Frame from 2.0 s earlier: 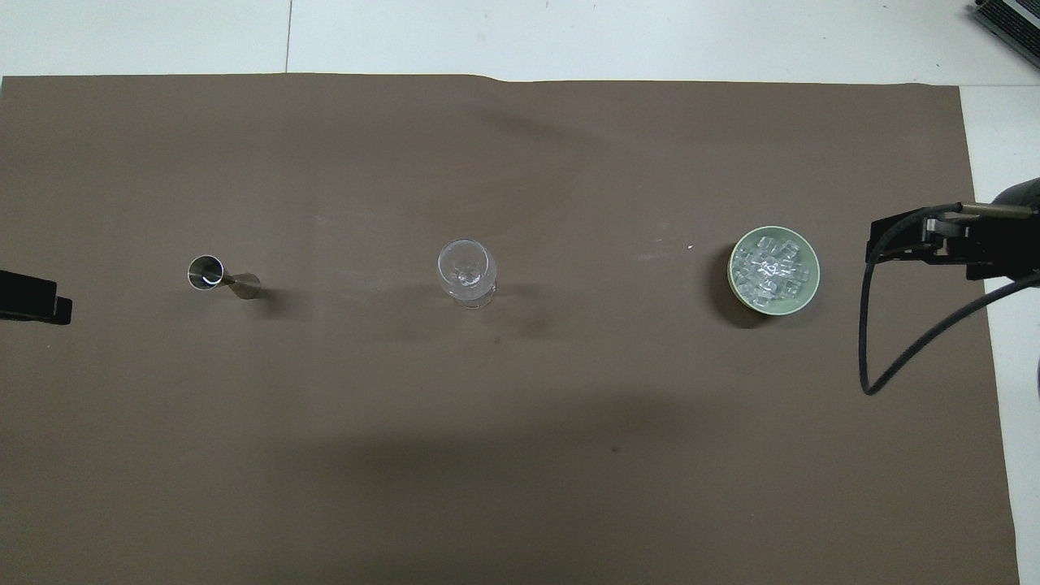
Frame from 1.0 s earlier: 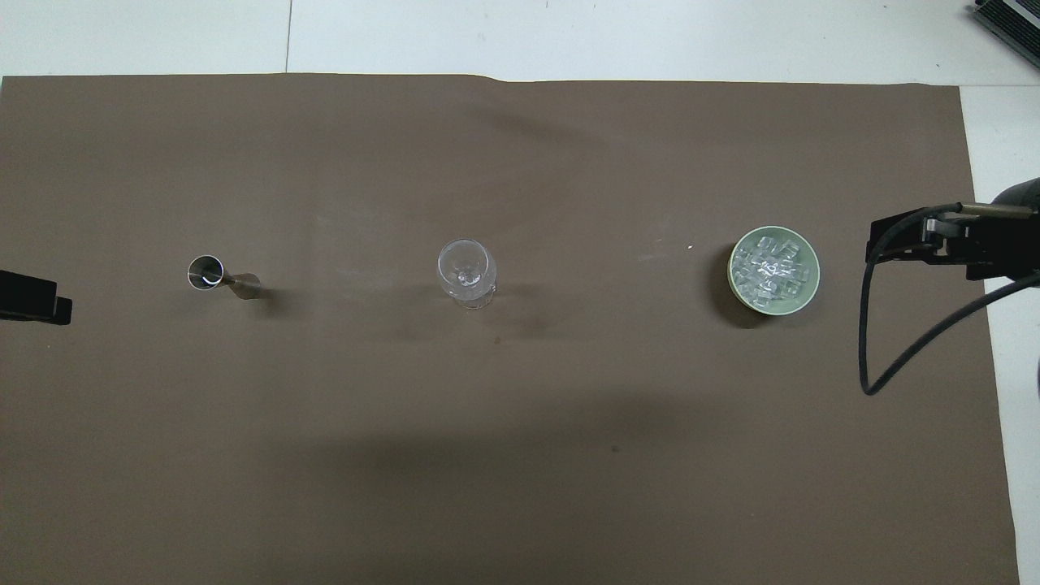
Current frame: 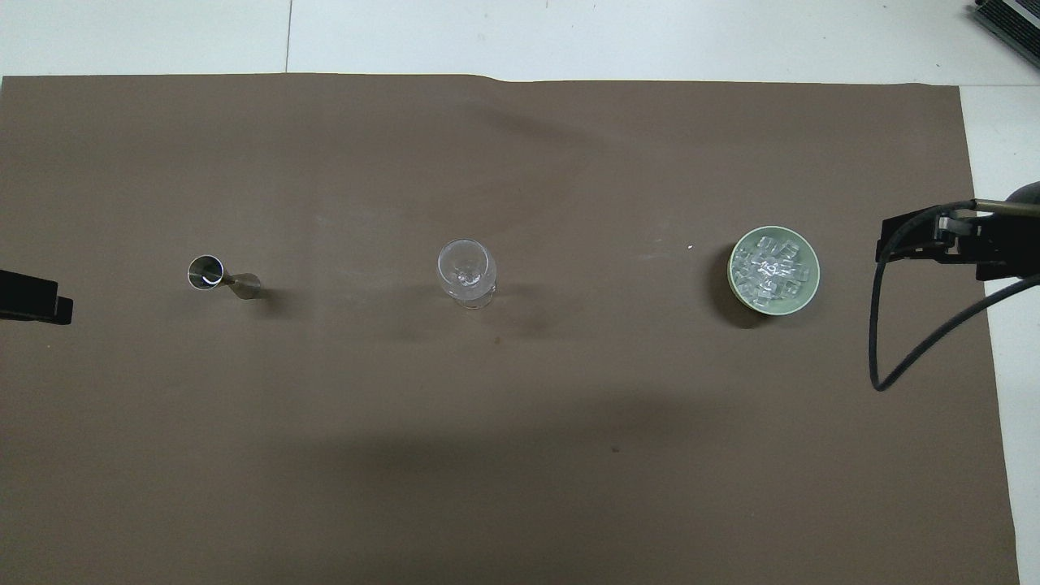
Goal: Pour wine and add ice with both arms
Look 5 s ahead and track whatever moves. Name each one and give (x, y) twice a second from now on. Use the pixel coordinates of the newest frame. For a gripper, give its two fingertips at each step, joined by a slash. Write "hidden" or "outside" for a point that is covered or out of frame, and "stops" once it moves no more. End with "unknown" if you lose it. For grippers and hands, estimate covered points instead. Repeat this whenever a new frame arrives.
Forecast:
robot's left gripper: (66, 311)/outside (69, 311)/outside (67, 309)/outside (45, 314)/outside (51, 321)/outside (59, 305)/outside (109, 293)/(26, 317) (136, 280)/(71, 328) (128, 266)/(86, 329) (131, 253)/(104, 318) (144, 238)/(127, 302)

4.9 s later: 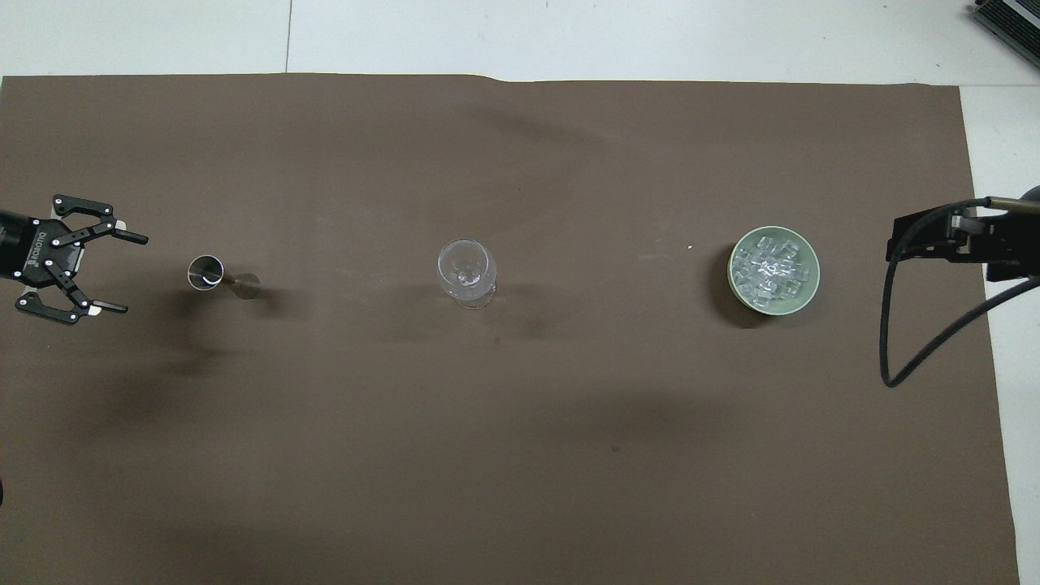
robot's left gripper: (145, 241)/(125, 305) (155, 236)/(142, 297) (174, 243)/(162, 302) (195, 248)/(187, 305) (203, 250)/(198, 308) (214, 249)/(211, 307) (222, 247)/(218, 306) (225, 246)/(223, 304) (233, 253)/(231, 301) (236, 260)/(235, 296) (236, 266)/(235, 290)

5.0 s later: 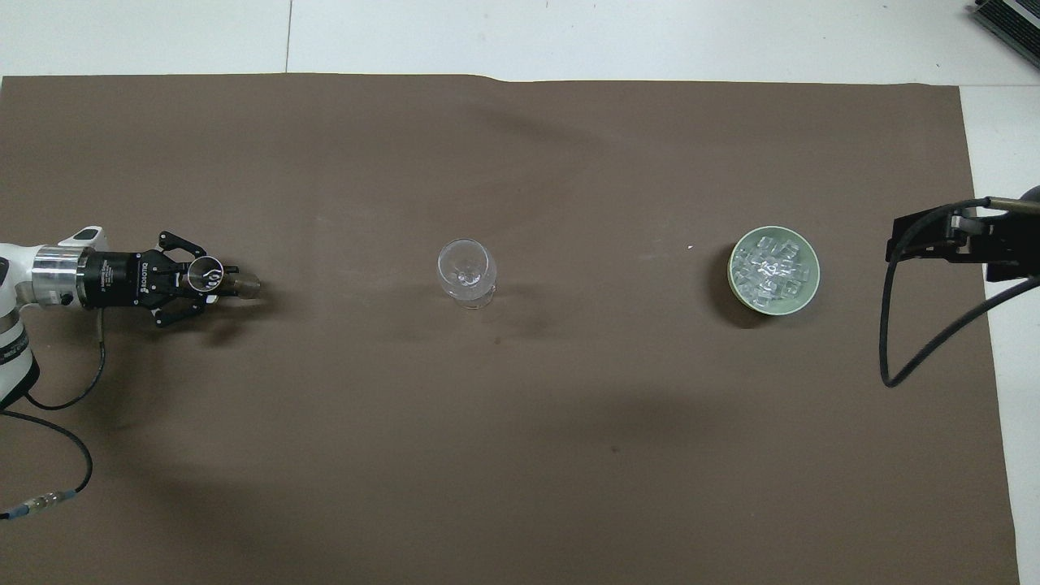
steel jigger: (223, 278) (223, 279) (223, 278) (225, 266) (237, 243) (267, 233) (310, 227) (353, 228) (385, 239) (403, 258) (412, 265)
robot's left gripper: (236, 266)/(235, 289) (236, 270)/(236, 285) (237, 269)/(237, 284) (236, 258)/(235, 273) (250, 237)/(249, 253) (275, 225)/(272, 242) (325, 219)/(323, 237) (370, 229)/(368, 247) (405, 242)/(403, 259) (411, 253)/(409, 269) (420, 259)/(418, 275)

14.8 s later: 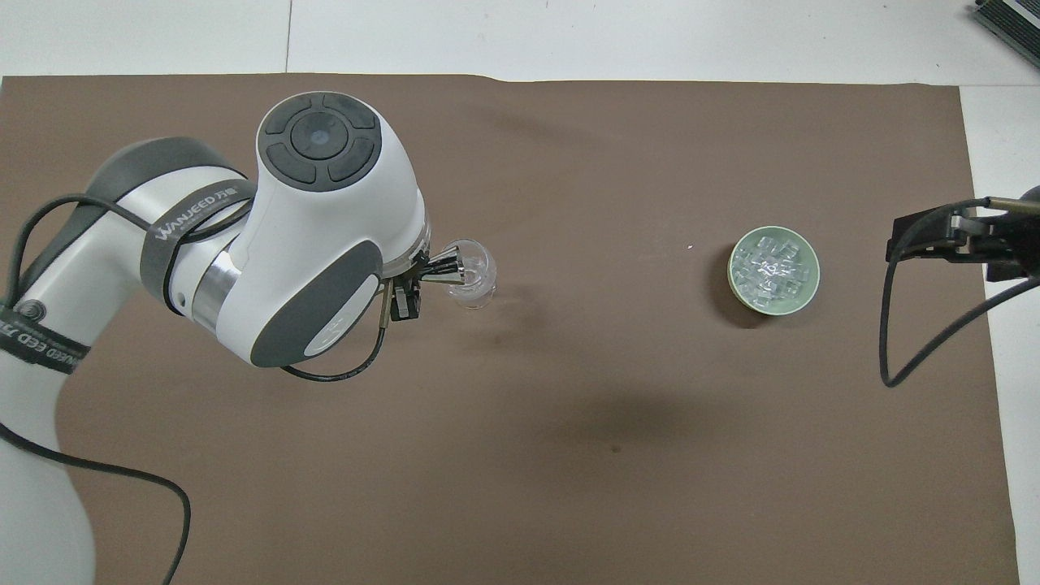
steel jigger: (431, 268) (430, 268) (429, 268) (429, 265) (430, 265) (431, 265) (442, 277) (436, 276) (342, 265) (269, 269) (245, 279)
robot's left gripper: (413, 268)/(414, 285) (408, 266)/(410, 282) (406, 264)/(408, 281) (407, 263)/(409, 280) (408, 263)/(411, 280) (408, 263)/(411, 279) (423, 270)/(422, 287) (416, 268)/(412, 284) (351, 260)/(342, 277) (279, 262)/(269, 278) (254, 280)/(244, 295)
robot's right gripper: (989, 277)/(895, 258) (988, 277)/(894, 258) (987, 277)/(893, 258) (987, 277)/(893, 258) (988, 278)/(894, 259) (1002, 281)/(908, 261) (1009, 281)/(916, 261) (984, 268)/(895, 249) (929, 268)/(851, 251) (876, 273)/(807, 259) (848, 267)/(784, 254)

